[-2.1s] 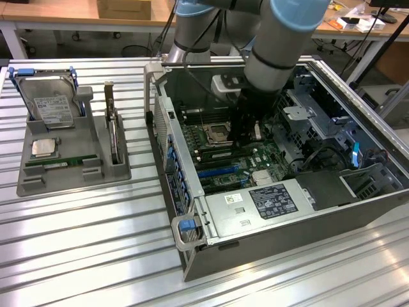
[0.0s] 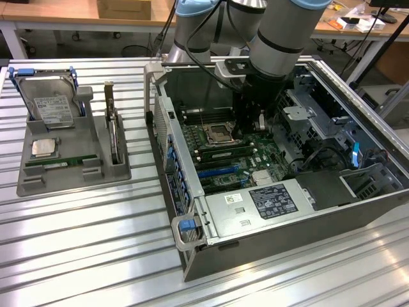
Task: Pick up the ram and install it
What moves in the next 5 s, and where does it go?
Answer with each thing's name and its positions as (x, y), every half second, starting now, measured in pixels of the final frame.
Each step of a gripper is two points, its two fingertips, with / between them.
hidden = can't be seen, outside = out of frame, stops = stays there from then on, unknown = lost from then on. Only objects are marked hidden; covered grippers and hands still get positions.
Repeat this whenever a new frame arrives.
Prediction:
gripper: (236, 137)/(236, 137) (236, 137)/(236, 137) (236, 137)/(236, 137) (238, 137)/(238, 138) (248, 140)/(248, 140) (249, 142)/(249, 142) (249, 143)/(249, 143) (250, 146)/(250, 146) (249, 147)/(249, 147) (245, 145)/(246, 145) (239, 146)/(239, 146)

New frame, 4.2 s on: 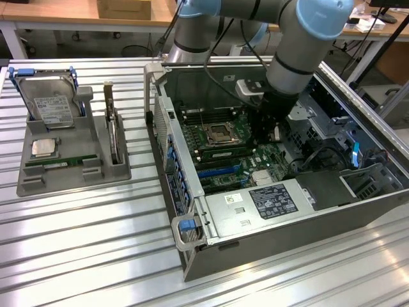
gripper: (250, 145)/(250, 145) (242, 146)/(243, 146) (238, 145)/(238, 146) (231, 146)/(231, 146) (219, 147)/(220, 148) (208, 148)/(209, 149) (208, 147)/(208, 147) (207, 150)/(207, 151) (206, 152)/(206, 153) (207, 152)/(207, 152) (212, 148)/(213, 148)

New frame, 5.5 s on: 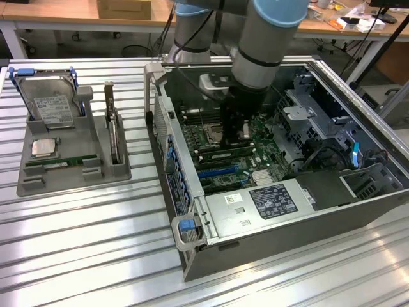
gripper: (223, 146)/(223, 146) (243, 143)/(243, 144) (250, 134)/(250, 134) (253, 126)/(253, 127) stops

